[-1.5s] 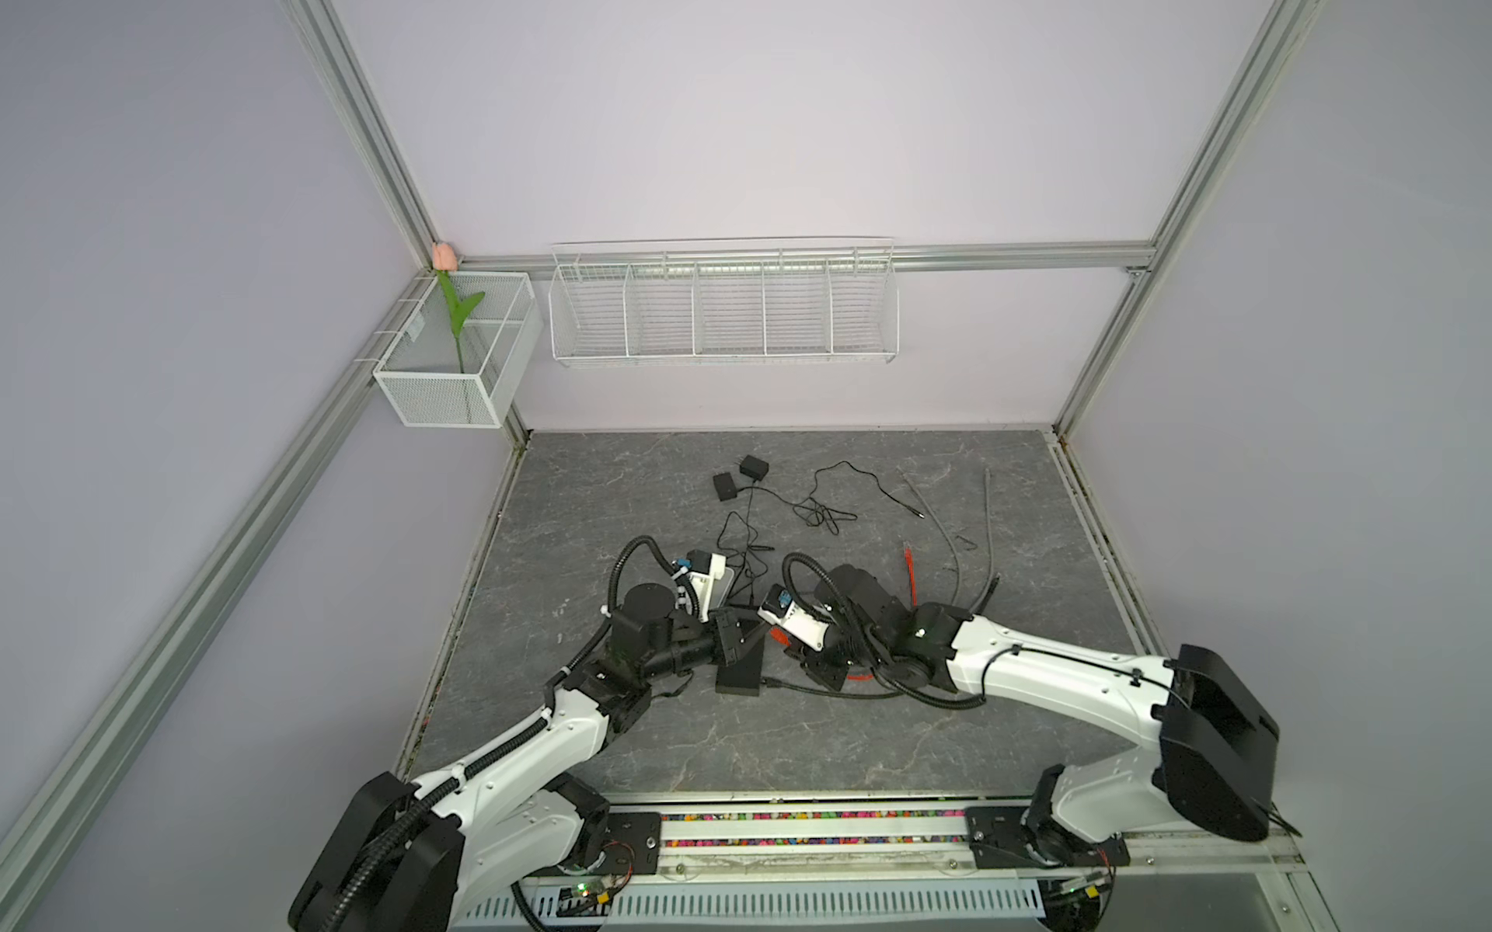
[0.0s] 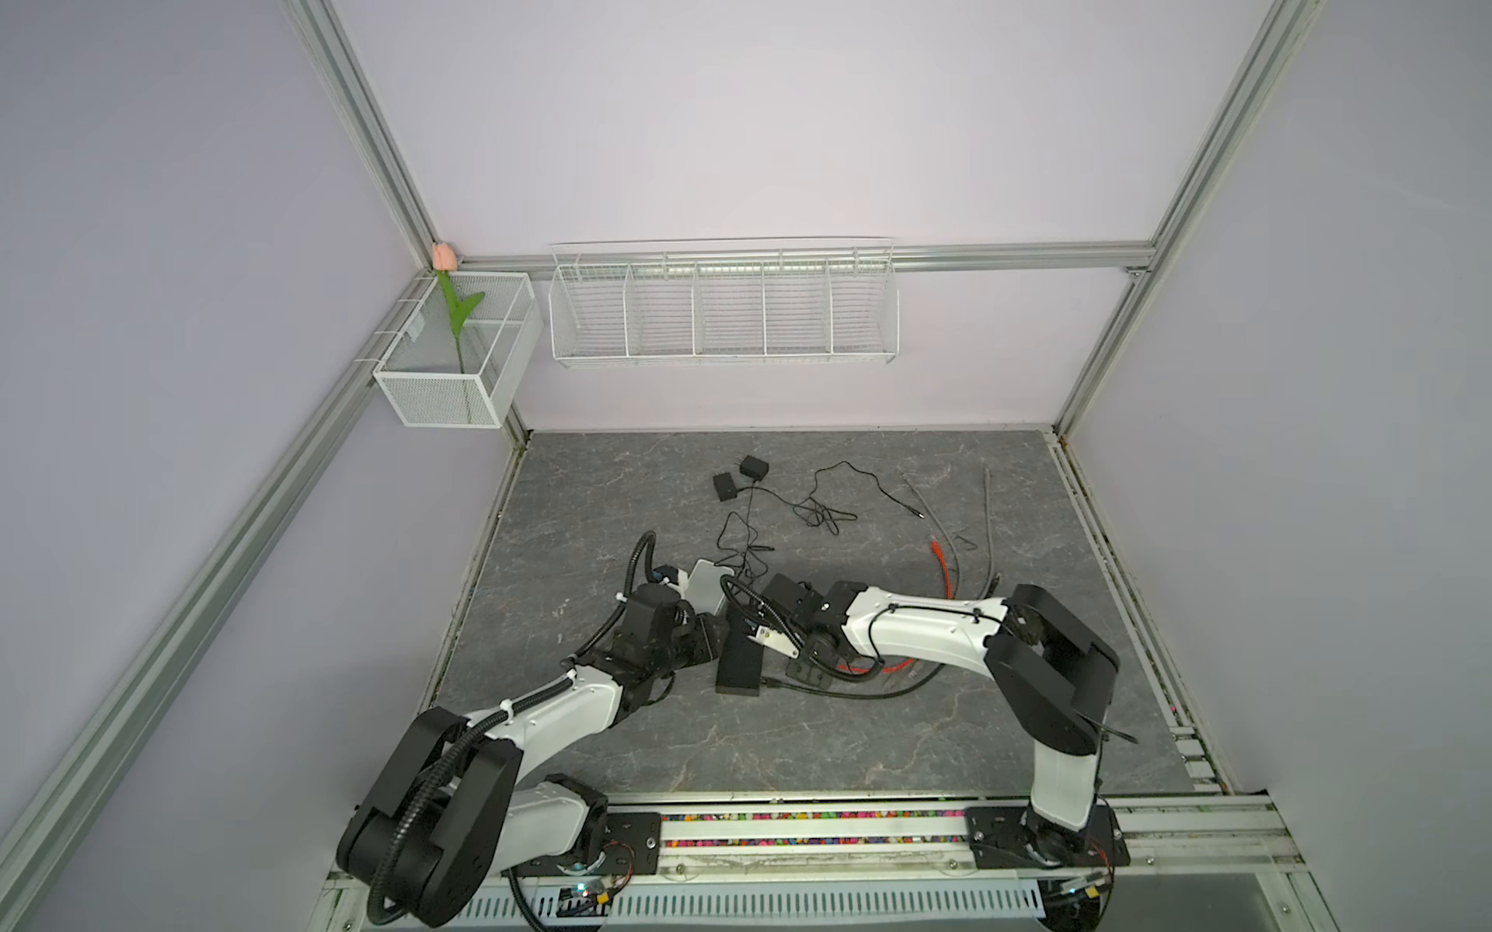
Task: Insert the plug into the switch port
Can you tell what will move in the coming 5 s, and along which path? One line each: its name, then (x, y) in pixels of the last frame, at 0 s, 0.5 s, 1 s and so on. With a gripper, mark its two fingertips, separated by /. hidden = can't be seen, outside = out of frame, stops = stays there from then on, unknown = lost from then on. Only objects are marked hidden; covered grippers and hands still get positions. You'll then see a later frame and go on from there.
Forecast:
red ethernet cable: (923, 652) (913, 652) (903, 651) (893, 650) stops
robot's left gripper: (705, 633)/(726, 627) (721, 632)/(740, 628) (723, 631)/(741, 627) (726, 629)/(743, 626) (730, 629)/(747, 626) (732, 629)/(748, 626) (730, 631)/(748, 628) (723, 617)/(745, 615) (747, 609)/(764, 607) (764, 600)/(778, 597) (774, 603)/(776, 602)
robot's right gripper: (810, 659)/(811, 657) (803, 657)/(803, 655) (803, 656)/(803, 655) (807, 655)/(807, 653) (809, 649)/(809, 648) (809, 648)/(809, 647) (802, 654)/(802, 653) (814, 640)/(815, 639) (810, 616)/(810, 614) (798, 628)/(799, 625) (796, 626)/(796, 624)

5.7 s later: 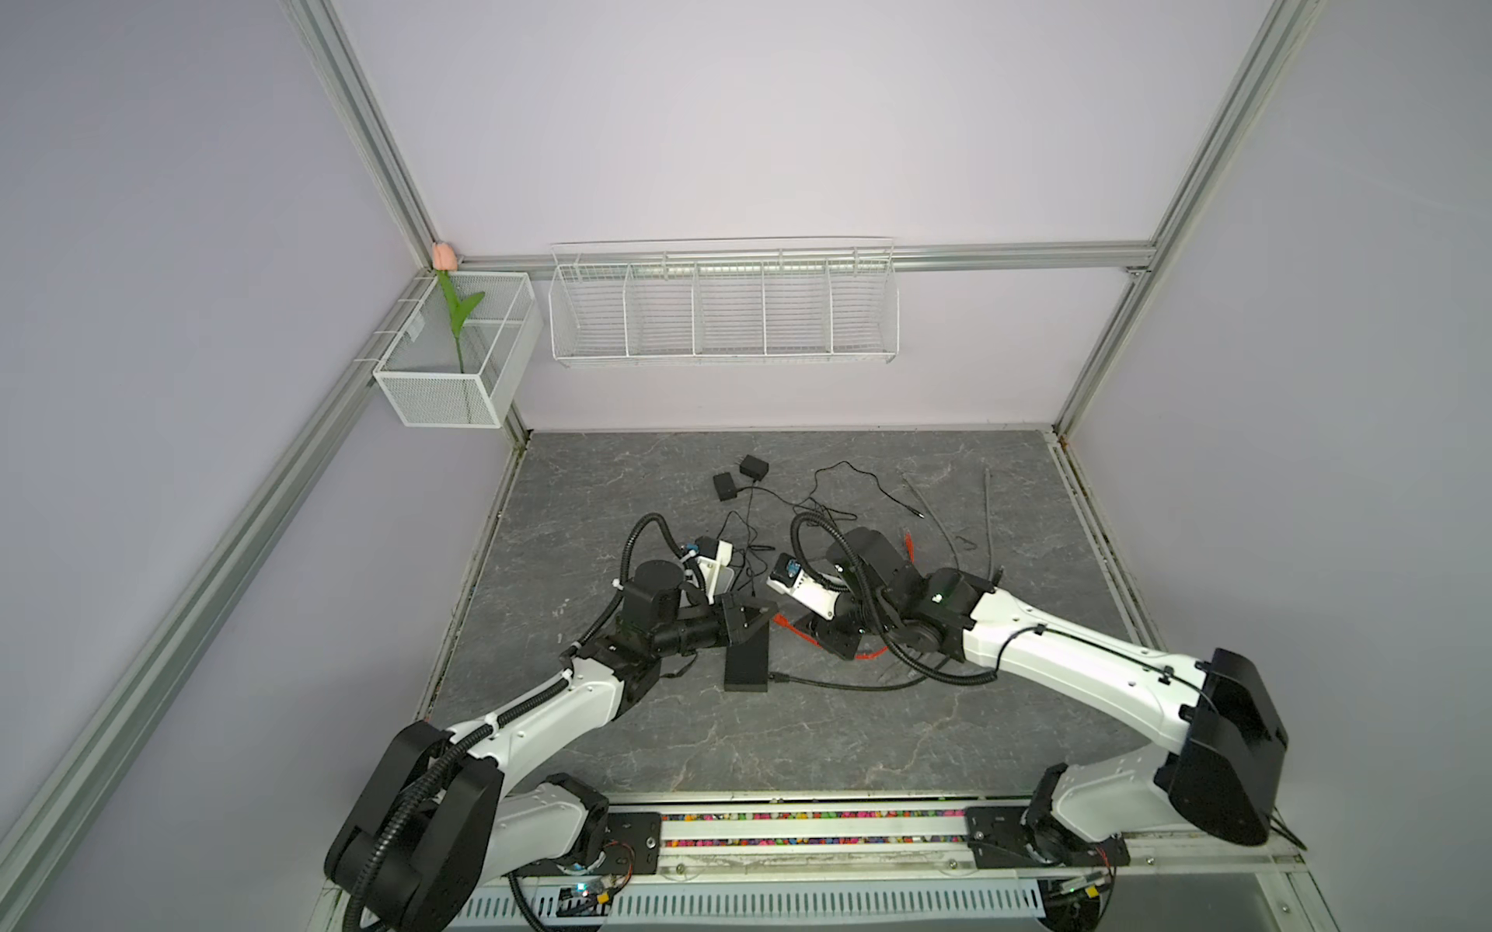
robot's left gripper: (772, 609)/(774, 609) (772, 609)/(774, 609) (772, 609)/(774, 609) (766, 609)/(775, 607) (706, 608)/(727, 602) (720, 624)/(738, 619) (741, 611)/(753, 608) stops
robot's right gripper: (797, 626)/(807, 605) (790, 640)/(796, 624) (789, 637)/(792, 628) (790, 630)/(791, 629) (818, 626)/(818, 625) (811, 654)/(811, 653) stops

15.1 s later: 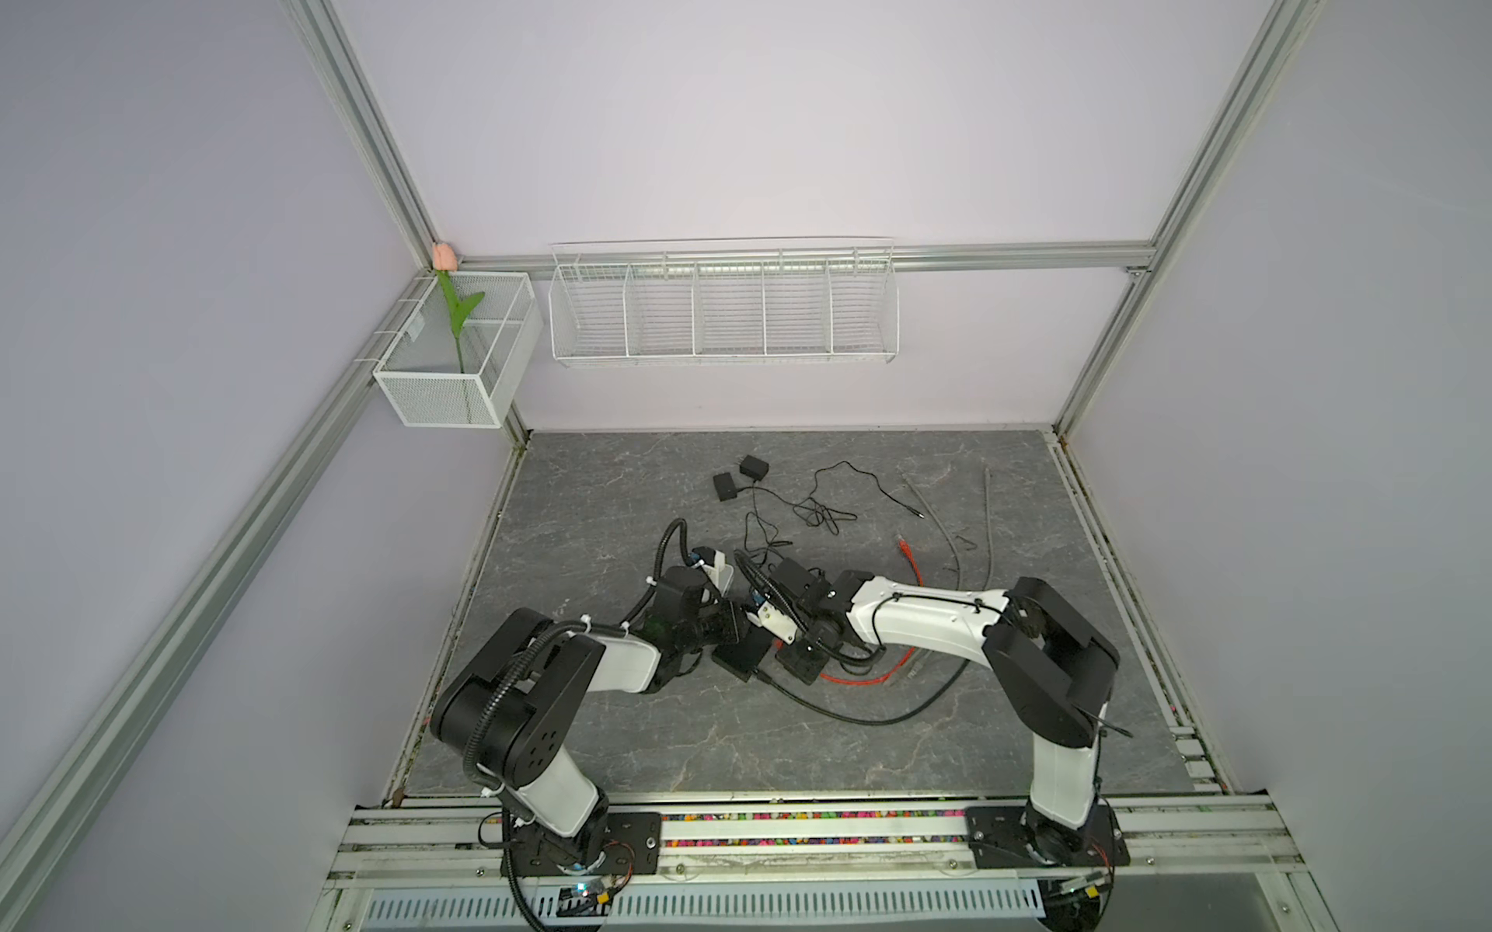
black network switch: (751, 638) (751, 638) (742, 631) (734, 624) (734, 624) (734, 624) (764, 590) (776, 573) stops
red ethernet cable: (898, 671) (898, 671) (883, 653) (872, 638) (872, 638) (877, 636) (897, 615) (910, 603) stops
black ethernet cable: (907, 715) (907, 715) (900, 709) (895, 704) (895, 704) (895, 704) (902, 689) stops
thin black power cord: (765, 538) (765, 538) (756, 538) (748, 538) (748, 538) (748, 538) (780, 517) (797, 503) stops
robot's left gripper: (747, 613)/(759, 612) (746, 613)/(758, 612) (725, 615)/(737, 612) (705, 622)/(720, 618) (695, 686)/(712, 681) (727, 671)/(744, 666) (759, 628)/(775, 623) (768, 613)/(786, 612) (756, 613)/(775, 613) (751, 617)/(770, 617) (741, 616)/(761, 616)
robot's right gripper: (793, 662)/(793, 661) (792, 661)/(793, 660) (782, 646)/(785, 641) (792, 631)/(804, 617) (799, 613)/(832, 585) (821, 633)/(855, 607) (850, 623)/(889, 601) (946, 613)/(997, 628) (969, 638)/(1003, 661) (985, 652)/(1011, 672) (999, 659)/(1001, 660)

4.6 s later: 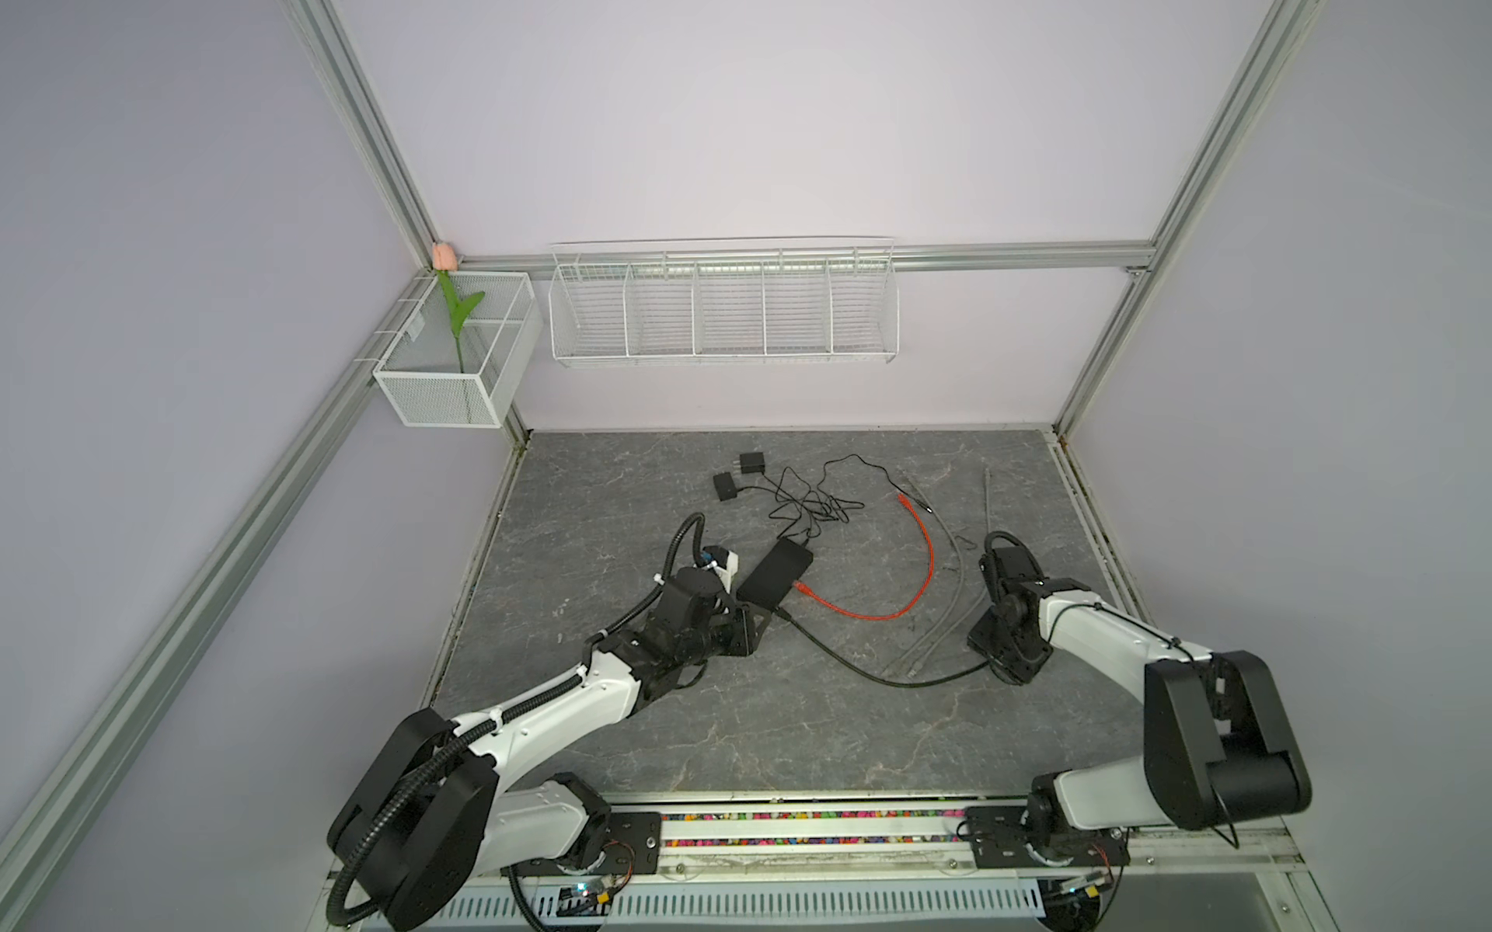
black ethernet cable: (904, 685) (903, 682) (900, 678) (893, 653) (887, 626) (886, 621) (886, 632) (887, 638) (890, 637) (902, 626) (912, 617)
robot's left gripper: (749, 617)/(768, 617) (739, 615)/(759, 615) (726, 609)/(746, 608) (714, 605)/(734, 604) (705, 605)/(726, 603) (705, 606)/(726, 604) (713, 605)/(737, 604) (738, 563)/(764, 563) (743, 572)/(768, 572) (760, 578)/(784, 577) (745, 554)/(768, 551)
robot's right gripper: (986, 652)/(1011, 671) (1000, 659)/(1001, 660) (981, 610)/(981, 611) (938, 552)/(938, 552) (919, 507)/(920, 507) (906, 546)/(915, 546) (887, 557)/(915, 561) (905, 601)/(938, 608) (910, 586)/(931, 592) (912, 553)/(926, 557) (906, 486)/(929, 489)

